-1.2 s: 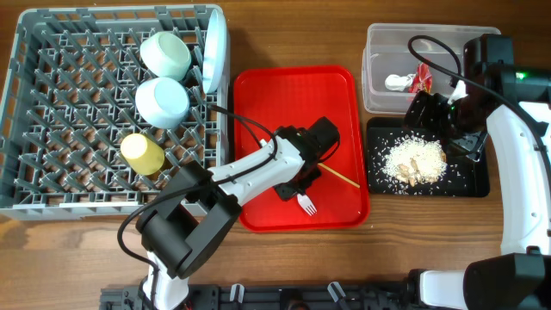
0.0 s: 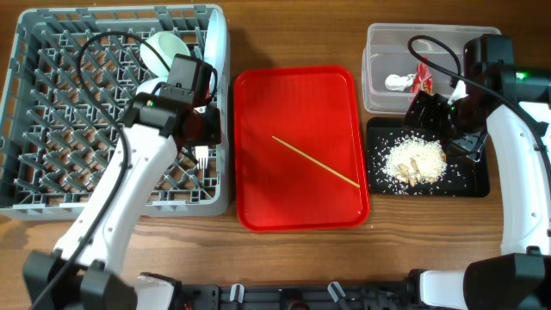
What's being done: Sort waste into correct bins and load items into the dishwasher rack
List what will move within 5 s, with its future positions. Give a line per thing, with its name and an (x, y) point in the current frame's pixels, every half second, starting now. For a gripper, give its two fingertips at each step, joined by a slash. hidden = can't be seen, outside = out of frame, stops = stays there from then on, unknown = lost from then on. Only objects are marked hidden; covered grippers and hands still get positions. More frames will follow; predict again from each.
white plastic fork: (201, 127) (210, 137) (215, 139) (215, 139) (215, 139) (215, 139) (215, 139) (215, 139) hidden (215, 139) (215, 139)
wooden chopstick: (316, 161) (316, 161) (316, 161) (316, 161) (315, 163) (314, 164) (313, 165) (302, 163) (257, 139) (204, 121) (206, 136)
robot's left gripper: (201, 131)/(202, 131) (190, 134)/(222, 134) (271, 122)/(301, 119) (299, 166)/(323, 158) (286, 174)/(307, 168) (304, 140)/(324, 134) (302, 167)/(321, 161) (307, 169)/(307, 169) (257, 131)/(257, 131) (206, 120)/(206, 120) (205, 132)/(208, 132)

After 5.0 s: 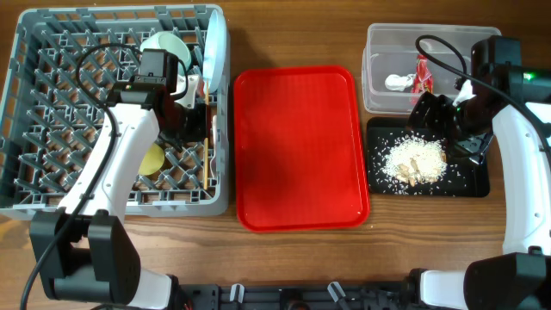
robot's left gripper: (205, 132)/(208, 132) (176, 120)/(218, 116) (157, 154)/(199, 143) (144, 170)/(192, 169) (145, 193)/(193, 193) (145, 194)/(193, 193) (145, 194)/(193, 194) (145, 194)/(193, 194) (149, 170)/(195, 173) (149, 164)/(192, 164) (148, 164)/(192, 164)
robot's right gripper: (408, 127)/(449, 152) (387, 110)/(429, 127) (350, 92)/(393, 100) (384, 139)/(431, 146) (386, 138)/(434, 145) (409, 148)/(463, 144) (386, 161)/(434, 154) stops

